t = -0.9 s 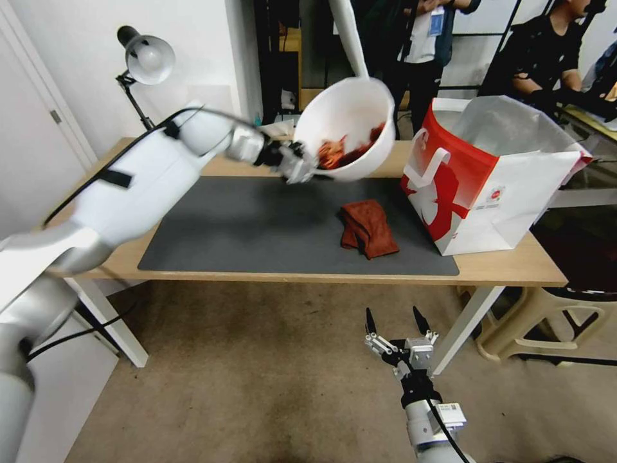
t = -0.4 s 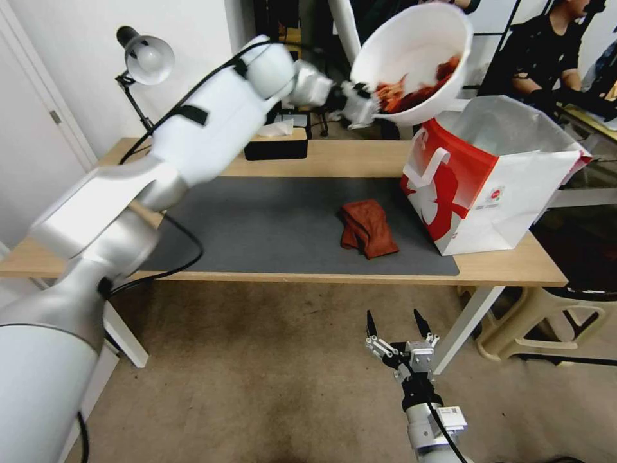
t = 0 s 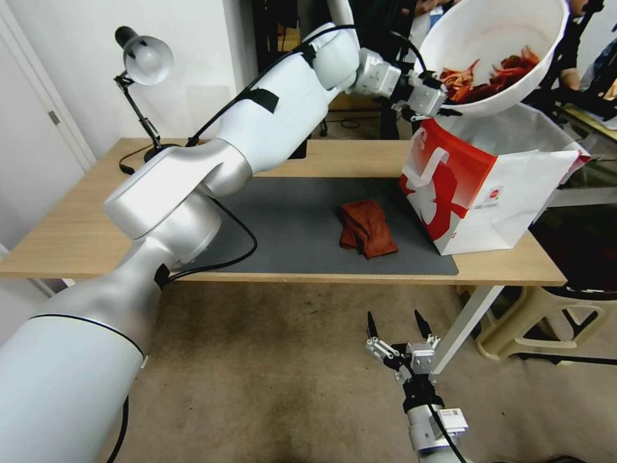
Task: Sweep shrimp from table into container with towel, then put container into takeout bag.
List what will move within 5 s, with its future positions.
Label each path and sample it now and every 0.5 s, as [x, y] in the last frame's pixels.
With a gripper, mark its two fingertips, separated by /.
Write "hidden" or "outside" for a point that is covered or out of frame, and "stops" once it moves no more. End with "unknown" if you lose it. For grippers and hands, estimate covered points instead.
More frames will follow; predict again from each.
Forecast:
white bowl with shrimp: [493, 54] [487, 54] [496, 63] [499, 81] [490, 140] [481, 154] stops
robot's left gripper: [459, 112]/[459, 113] [456, 114]/[456, 114] [462, 125]/[461, 125] [463, 138]/[463, 138] [474, 119]/[458, 142] [480, 85]/[458, 138] [485, 69]/[511, 113] [408, 92]/[454, 107] [336, 122]/[380, 134] [273, 174]/[314, 186] [222, 219]/[264, 229]
robot's right gripper: [415, 312]/[370, 314] [418, 311]/[373, 313] [417, 310]/[373, 312] [416, 309]/[372, 311] [415, 308]/[371, 310] [414, 310]/[370, 312] [412, 310]/[368, 312] [413, 311]/[368, 313] [421, 305]/[375, 308] [435, 299]/[388, 300] [441, 297]/[393, 297]

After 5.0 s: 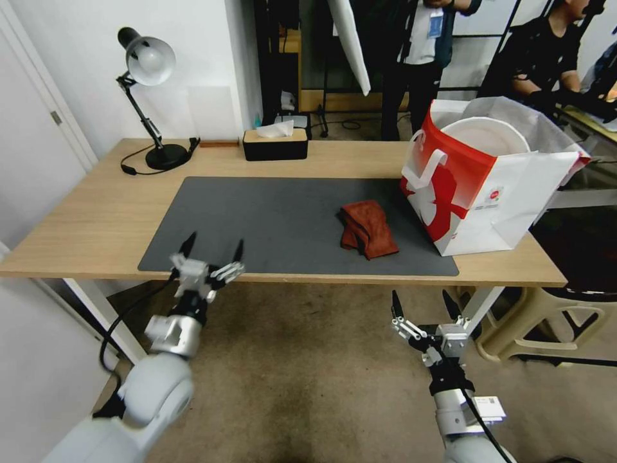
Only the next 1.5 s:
robot's left gripper: [222, 219]/[264, 229] [181, 268]/[227, 271] [182, 284]/[228, 285] [182, 284]/[228, 286]

